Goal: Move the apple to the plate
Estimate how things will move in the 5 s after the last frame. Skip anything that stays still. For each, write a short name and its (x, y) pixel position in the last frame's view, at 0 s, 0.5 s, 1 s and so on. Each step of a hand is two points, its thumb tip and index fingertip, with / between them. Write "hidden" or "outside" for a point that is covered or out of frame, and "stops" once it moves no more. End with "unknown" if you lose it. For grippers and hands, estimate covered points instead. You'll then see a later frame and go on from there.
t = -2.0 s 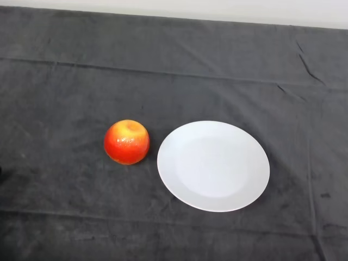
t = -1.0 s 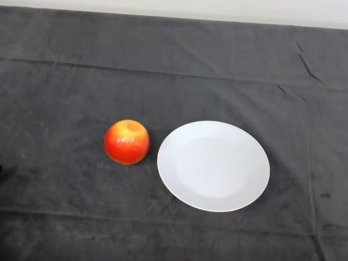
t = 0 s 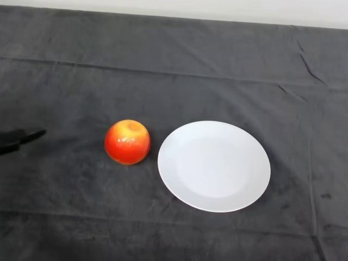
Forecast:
red-yellow apple: (127, 142) (127, 142) (127, 142) (127, 142) (127, 142) (127, 142) (130, 135) (158, 109) (199, 123) (220, 158) (226, 176)
black robot hand: (45, 131)/(0, 49) (88, 144)/(1, 54) (115, 160)/(48, 59) (131, 162)/(82, 58) (139, 173)/(99, 71) (140, 165)/(136, 114) (144, 159)/(140, 108) (168, 136)/(167, 80) (204, 153)/(218, 95) (220, 188)/(243, 133) (223, 206)/(252, 153)

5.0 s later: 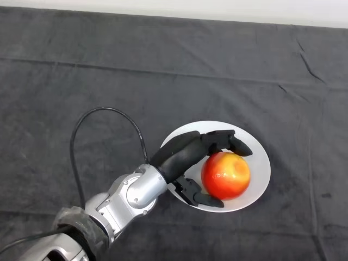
red-yellow apple: (226, 176) (215, 165) (219, 167) (223, 173) stops
black robot hand: (223, 206)/(252, 153) (221, 204)/(245, 117) (197, 190)/(209, 82) (162, 148)/(138, 32) (94, 104)/(23, 0) (33, 82)/(0, 0) outside outside outside outside outside

